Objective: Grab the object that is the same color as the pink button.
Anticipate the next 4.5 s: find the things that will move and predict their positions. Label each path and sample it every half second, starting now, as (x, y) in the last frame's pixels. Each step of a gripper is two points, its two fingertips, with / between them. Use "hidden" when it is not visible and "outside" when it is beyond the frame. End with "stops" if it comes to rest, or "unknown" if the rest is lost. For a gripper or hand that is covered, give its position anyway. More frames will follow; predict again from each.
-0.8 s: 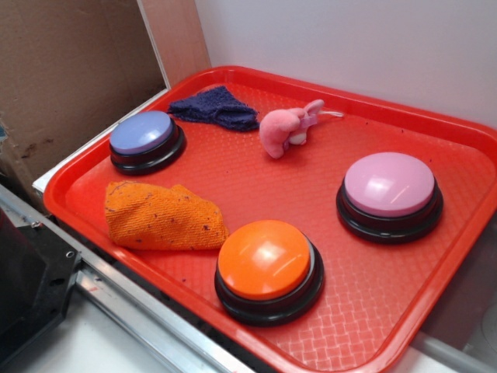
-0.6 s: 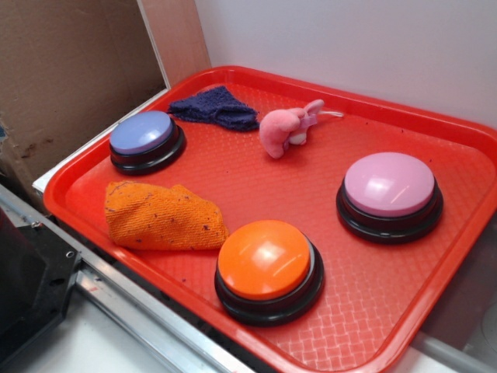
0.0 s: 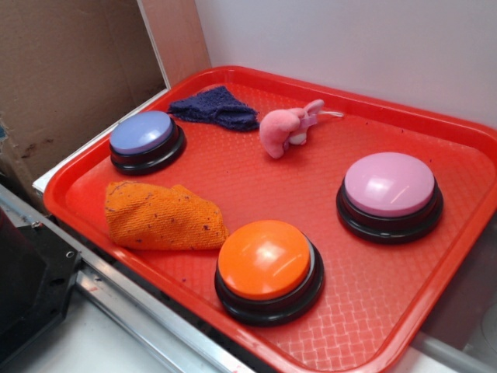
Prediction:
pink plush toy: (288, 128) (288, 128) (288, 128) (288, 128) (288, 128) (288, 128) (285, 128) (275, 129) (234, 72) (196, 15)
robot's right gripper: outside outside (88, 33)/(129, 33) (123, 67)/(161, 75) (240, 57)/(280, 69) (280, 91)/(317, 111) (273, 120)/(308, 143) (261, 136)/(293, 158) (242, 115)/(263, 127) (166, 7)/(194, 8)

